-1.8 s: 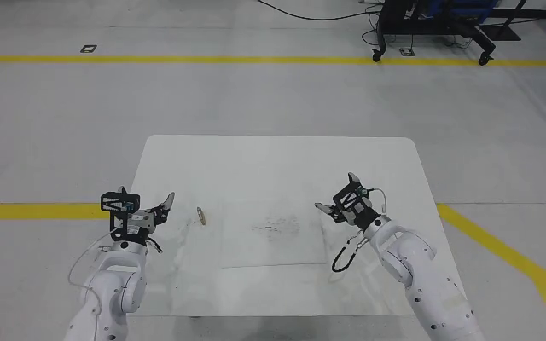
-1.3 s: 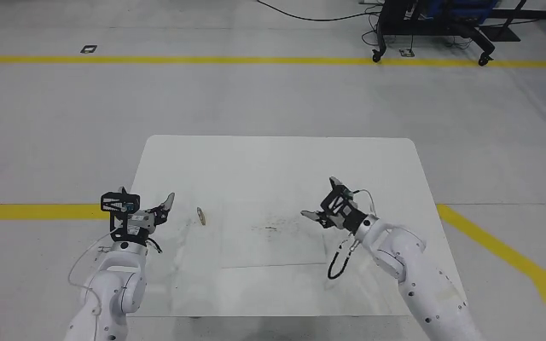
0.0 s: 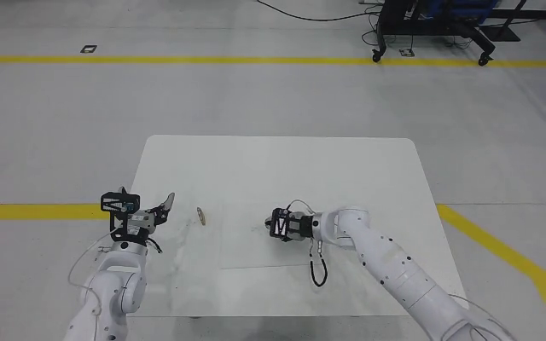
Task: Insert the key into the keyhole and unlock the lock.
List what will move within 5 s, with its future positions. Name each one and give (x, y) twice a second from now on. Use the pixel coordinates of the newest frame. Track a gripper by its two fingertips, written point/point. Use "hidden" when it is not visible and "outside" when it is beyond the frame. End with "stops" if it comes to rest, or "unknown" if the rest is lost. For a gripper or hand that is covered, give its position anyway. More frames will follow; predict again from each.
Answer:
small silver key: hidden (275, 220) (281, 216) (286, 207) (291, 198) (289, 197) (284, 197) (288, 198) (284, 200) (281, 202) (279, 203)
robot's left gripper: (123, 189)/(178, 195) (123, 189)/(178, 195) (123, 189)/(178, 195) (174, 183)/(213, 198) (241, 202)/(256, 230) (256, 204)/(254, 235) (255, 191)/(269, 226) (263, 196)/(291, 237) (262, 195)/(282, 221) (262, 194)/(282, 219) (261, 192)/(281, 215)
robot's right gripper: (266, 225)/(266, 224) (275, 220)/(275, 219) (281, 208)/(281, 207) (286, 201)/(286, 200) (291, 190)/(291, 190) (290, 184)/(290, 184) (284, 186)/(284, 186) (290, 187)/(290, 187) (284, 189)/(284, 189) (282, 191)/(282, 191) (280, 195)/(279, 195)

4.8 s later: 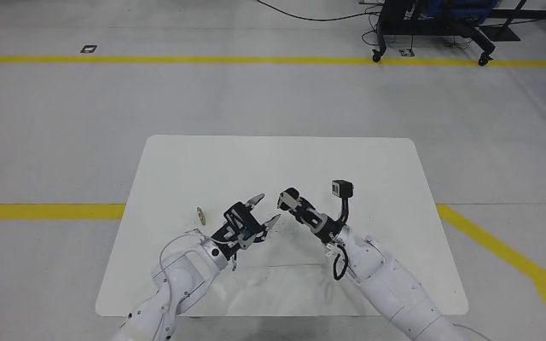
robot's left gripper: (262, 194)/(282, 218) (256, 190)/(276, 212) (246, 186)/(269, 207) (247, 194)/(261, 230) (258, 193)/(247, 217) (263, 197)/(263, 206) (270, 200)/(272, 207) (272, 202)/(274, 206) (271, 201)/(271, 201) (268, 198)/(268, 198) (268, 198)/(268, 198)
robot's right gripper: (281, 193)/(281, 193) (279, 196)/(279, 196) (283, 195)/(283, 195) (289, 191)/(289, 191) (284, 192)/(284, 192) (280, 196)/(280, 195) (277, 198)/(277, 198) (275, 198)/(275, 198) (274, 198)/(274, 198) (281, 205)/(275, 197) (282, 207)/(276, 197)

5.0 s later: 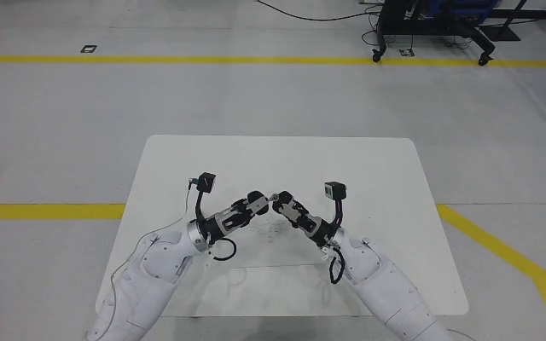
small silver key: (271, 199) (253, 200) (260, 209) (265, 205) (273, 200) (306, 176) stops
robot's left gripper: (268, 198)/(268, 198) (245, 202)/(245, 203) (257, 208)/(257, 208) (265, 203)/(265, 203) (255, 190)/(262, 197) (245, 184)/(258, 198) (174, 205)/(217, 227) (178, 217)/(223, 222) (182, 217)/(206, 215) (203, 214)/(204, 214) (198, 219)/(199, 219)
robot's right gripper: (282, 207)/(276, 197) (288, 204)/(279, 198) (269, 208)/(267, 205) (267, 205)/(267, 204) (267, 204)/(267, 204) (308, 177)/(308, 177) stops

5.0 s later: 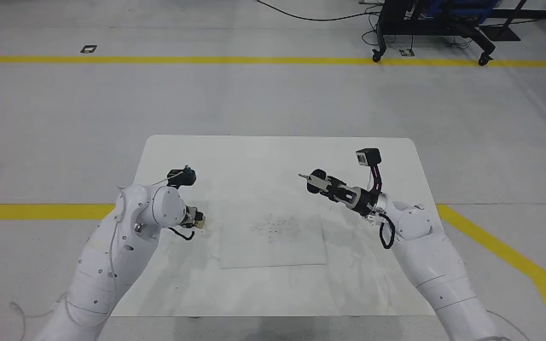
small silver key: (306, 176) (306, 176) (306, 176) (288, 169) (276, 164) (281, 164) (287, 164) (284, 172) (270, 202) (275, 199) (278, 197)
brass padlock: (199, 220) (207, 205) (240, 183) (256, 193) (261, 194) (257, 185) (253, 175) (254, 176) (261, 189) (265, 187) (265, 196)
robot's left gripper: (198, 219)/(199, 219) (206, 203)/(206, 203) (236, 179)/(237, 179) (258, 192)/(258, 192) (259, 188)/(259, 188) (258, 179)/(258, 179) (262, 179)/(262, 179) (258, 166)/(258, 166) (268, 185)/(268, 185) (270, 182)/(270, 181) (271, 194)/(271, 194)
robot's right gripper: (307, 177)/(307, 177) (307, 177)/(307, 177) (307, 177)/(307, 177) (291, 167)/(291, 167) (273, 165)/(273, 166) (272, 175)/(271, 175) (276, 170)/(276, 170) (289, 168)/(289, 167) (275, 207)/(275, 206) (275, 203)/(275, 203) (280, 195)/(280, 194)

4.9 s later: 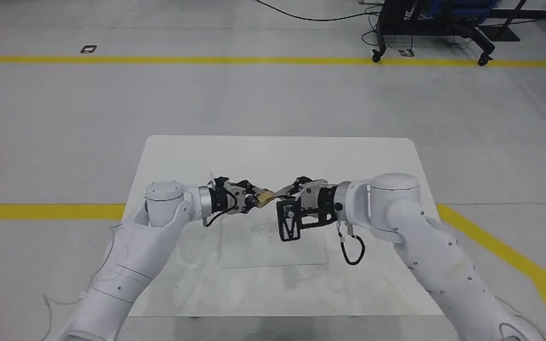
brass padlock: (264, 196) (269, 195) (273, 194) (277, 194) (278, 194) (279, 194) (280, 195) (281, 195) (283, 195) (283, 194) (280, 189)
robot's left gripper: (270, 192)/(270, 192) (274, 197)/(274, 197) (281, 194)/(281, 193) (282, 192)/(282, 191) (284, 193)/(284, 192) (283, 192)/(283, 191) (286, 192)/(286, 192) (288, 191)/(288, 191) (289, 192)/(289, 192) (289, 193)/(289, 192) (284, 187)/(284, 186)
robot's right gripper: (279, 194)/(279, 194) (284, 198)/(284, 198) (288, 201)/(288, 200) (290, 197)/(290, 196) (287, 199)/(286, 199) (281, 197)/(281, 197) (287, 200)/(286, 199) (287, 200)/(287, 199) (288, 200)/(288, 199) (291, 201)/(289, 193) (301, 222)/(291, 166)

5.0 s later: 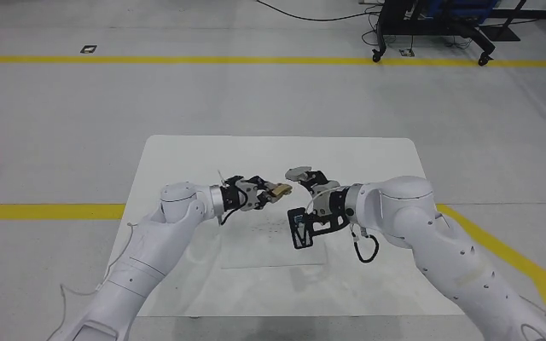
small silver key: (285, 194) (275, 181) (276, 186) (274, 177) (272, 170) (277, 173) (275, 176) (276, 178) (279, 175) (282, 173) (272, 183)
brass padlock: (280, 189) (270, 172) (270, 175) (268, 168) (266, 163) (270, 168) (268, 168) (269, 170) (272, 169) (271, 169) (263, 175)
robot's left gripper: (284, 187)/(284, 186) (275, 164)/(275, 164) (276, 166)/(276, 165) (278, 167)/(278, 167) (271, 155)/(271, 155) (271, 161)/(271, 161) (271, 160)/(270, 160) (272, 162)/(272, 161) (273, 163)/(273, 163) (267, 164)/(267, 164) (265, 171)/(265, 171)
robot's right gripper: (301, 222)/(291, 166) (286, 250)/(280, 193) (281, 202)/(281, 201) (280, 191)/(280, 190) (278, 205)/(281, 173) (272, 198)/(274, 173) (275, 193)/(277, 170) (273, 181)/(274, 173) (278, 173)/(278, 172) (284, 170)/(285, 169) (303, 198)/(324, 150)

